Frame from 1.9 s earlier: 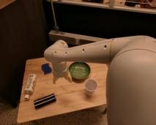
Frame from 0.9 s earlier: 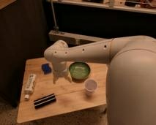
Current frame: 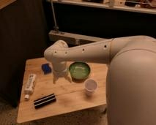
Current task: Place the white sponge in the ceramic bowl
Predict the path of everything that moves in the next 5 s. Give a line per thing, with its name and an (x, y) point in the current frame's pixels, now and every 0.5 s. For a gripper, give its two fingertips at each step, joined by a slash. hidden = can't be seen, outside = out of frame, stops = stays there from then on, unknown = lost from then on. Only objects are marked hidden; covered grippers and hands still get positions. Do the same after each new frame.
robot's right gripper: (55, 82)/(70, 80) (55, 82)/(70, 80) (53, 76)/(68, 75) (41, 67)/(55, 64) (37, 63)/(51, 60) (41, 61)/(55, 58) (44, 57)/(56, 55) (37, 58)/(48, 55) (38, 63)/(48, 58) (40, 67)/(51, 62) (40, 69)/(50, 64)

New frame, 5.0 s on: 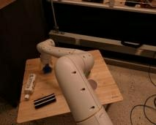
blue and white sponge: (47, 69) (47, 69) (46, 69) (46, 69) (45, 65) (45, 54) (64, 48) (78, 48) (93, 51) (105, 55) (100, 59)
robot's right gripper: (40, 69)/(50, 64) (39, 71)/(49, 66) (42, 71)/(47, 68) (44, 69)/(45, 69) (43, 62)/(43, 61) (48, 49)/(49, 49) (65, 46)/(66, 46) (81, 46)/(82, 46) (96, 48)/(97, 48) (107, 53)/(108, 53) (101, 57)/(102, 57)

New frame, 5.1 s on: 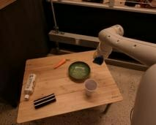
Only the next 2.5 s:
blue and white sponge: (98, 60) (82, 64) (73, 67) (73, 67) (74, 65) (75, 65)
robot's right gripper: (96, 57)/(97, 58) (80, 61)/(81, 61) (72, 67)/(72, 67) (73, 65)/(74, 65) (74, 61)/(75, 61) (78, 64)/(80, 64)

